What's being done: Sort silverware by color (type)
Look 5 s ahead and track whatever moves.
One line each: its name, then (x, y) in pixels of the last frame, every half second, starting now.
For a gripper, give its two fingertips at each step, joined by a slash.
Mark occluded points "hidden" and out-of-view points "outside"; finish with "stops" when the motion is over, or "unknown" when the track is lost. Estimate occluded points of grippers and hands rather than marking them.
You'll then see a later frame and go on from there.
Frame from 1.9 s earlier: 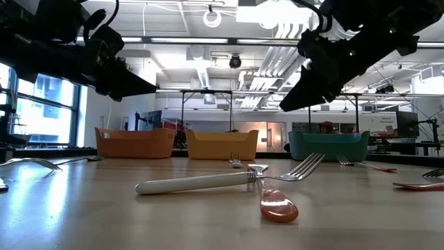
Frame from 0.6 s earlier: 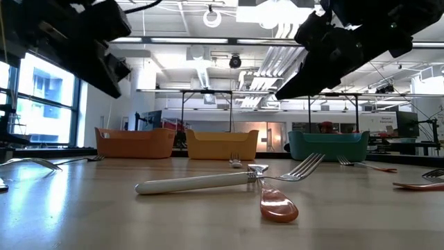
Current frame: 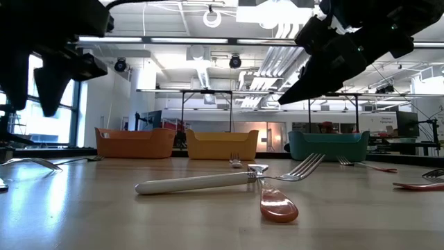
black fork: (2, 185) (2, 185) (2, 185) (2, 185) (2, 185) (2, 185) (2, 185) hidden hidden (150, 51) (190, 35)
robot's left gripper: (49, 115)/(22, 109) outside (8, 144)/outside (21, 145)/outside (16, 146)/outside (22, 147)/outside (9, 172)/outside outside outside (82, 110)/(82, 110) (192, 69)/(192, 69)
robot's right gripper: (280, 101)/(280, 101) (280, 101)/(280, 101) (280, 102)/(280, 102) (283, 106)/(283, 106) (283, 105)/(283, 105) (283, 105)/(283, 105) (283, 106)/(283, 106) (284, 107)/(284, 107) (284, 107)/(284, 107) (277, 96)/(277, 97) (240, 53)/(240, 59)

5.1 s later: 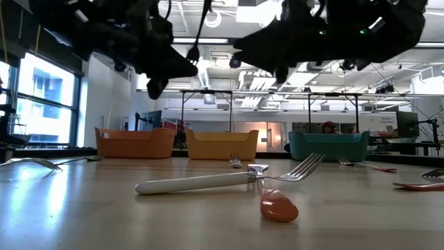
black fork: (200, 31) (207, 34) (213, 35) (217, 27) (243, 30) (295, 59) (330, 103) (342, 133) (339, 135) hidden hidden
robot's left gripper: (199, 72)/(199, 72) (215, 82)/(215, 82) (217, 79)/(217, 79) (222, 71)/(222, 69) (221, 78)/(221, 70) (221, 78)/(221, 68) (222, 77)/(221, 67) (222, 77)/(221, 67) (220, 82)/(220, 74) (212, 99)/(214, 93) (201, 118)/(205, 113)
robot's right gripper: (234, 46)/(235, 55) (212, 37)/(215, 47) (208, 38)/(208, 38) (208, 38)/(208, 38) (224, 29)/(224, 29) (291, 71)/(291, 71) (331, 108)/(331, 108) (335, 129)/(335, 129) (326, 129)/(329, 125) (321, 132)/(321, 131) (304, 111)/(305, 111)

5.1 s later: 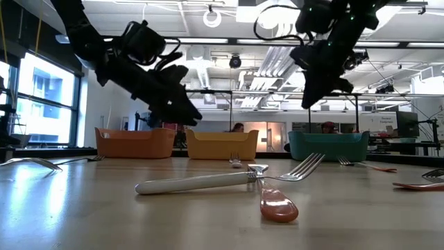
pink-handled fork: (432, 186) (432, 186) (432, 186) (432, 186) hidden hidden (318, 57) (284, 82) (242, 113) (221, 134) hidden
robot's left gripper: (197, 124)/(202, 119) (192, 133)/(196, 128) (189, 139)/(191, 135) (189, 139)/(192, 135) (187, 141)/(190, 137) (182, 146)/(185, 142) (188, 139)/(191, 134) (188, 105)/(188, 104) (167, 125)/(167, 125) (156, 119)/(156, 119) (154, 120)/(154, 120)
robot's right gripper: (304, 108)/(304, 108) (338, 107)/(339, 108) outside outside outside outside (323, 54)/(323, 54) (248, 55)/(248, 55) (219, 96)/(219, 96) (221, 138)/(221, 138) (220, 134)/(225, 135)

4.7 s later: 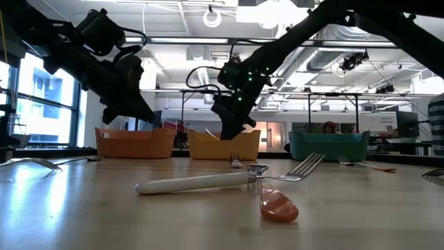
white-handled fork: (229, 178) (229, 178) (229, 178) (229, 178) (229, 178) (229, 178) (204, 178) (157, 146) (145, 138) (159, 160) (159, 160)
pink-handled fork: (271, 192) (271, 192) (271, 192) (271, 192) (271, 192) (271, 192) (231, 189) (189, 183) (178, 180) stops
robot's left gripper: (155, 119)/(155, 119) (155, 119)/(155, 119) (162, 105)/(162, 105) (161, 108)/(162, 107) (176, 108)/(178, 93) (226, 163)/(243, 159) (210, 195)/(212, 196) (147, 156)/(147, 156) (145, 119)/(148, 118) (155, 120)/(155, 120) (160, 129)/(165, 126)
robot's right gripper: (222, 142)/(222, 142) (220, 105)/(222, 106) (246, 73)/(246, 73) (288, 63)/(288, 63) (295, 51)/(295, 51) (299, 55)/(299, 55) stops

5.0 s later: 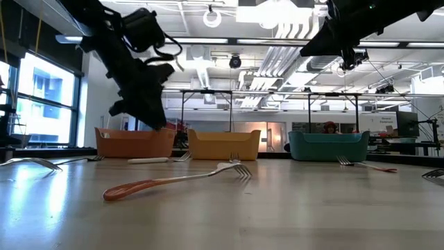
white-handled fork: (159, 160) (159, 160) (151, 160) (144, 161) (141, 161) (138, 161) (136, 158) (137, 146) (132, 125) (131, 116) (135, 130)
robot's left gripper: (160, 129)/(165, 126) (159, 162)/(169, 160) (165, 161)/(166, 161) (147, 123)/(147, 123) (141, 156)/(153, 152) (137, 167)/(145, 166) (136, 167)/(139, 167) (156, 146)/(156, 146) (151, 116)/(151, 116) (141, 102)/(141, 102) (140, 129)/(140, 129)

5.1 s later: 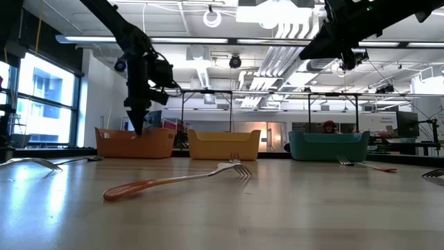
pink-handled fork: (367, 165) (367, 165) (367, 165) (367, 165) (367, 165) (369, 165) (305, 135) (254, 117) (235, 131) (228, 140) hidden
robot's left gripper: (139, 134)/(139, 134) (144, 129)/(144, 130) (167, 92)/(167, 92) (176, 109)/(176, 109) (178, 110)/(178, 110) (178, 110)/(178, 110) (174, 116)/(174, 116) (173, 116)/(173, 116) (173, 115)/(173, 115) (173, 116)/(173, 116) (175, 113)/(175, 113)
robot's right gripper: (300, 57)/(300, 57) (301, 57)/(301, 57) (309, 72)/(309, 72) (349, 126)/(355, 128) (355, 162)/(366, 162) (352, 169)/(354, 169) (297, 126)/(297, 126) (245, 103)/(245, 103) (228, 130)/(228, 130) (224, 134)/(227, 134) (209, 85)/(209, 85)

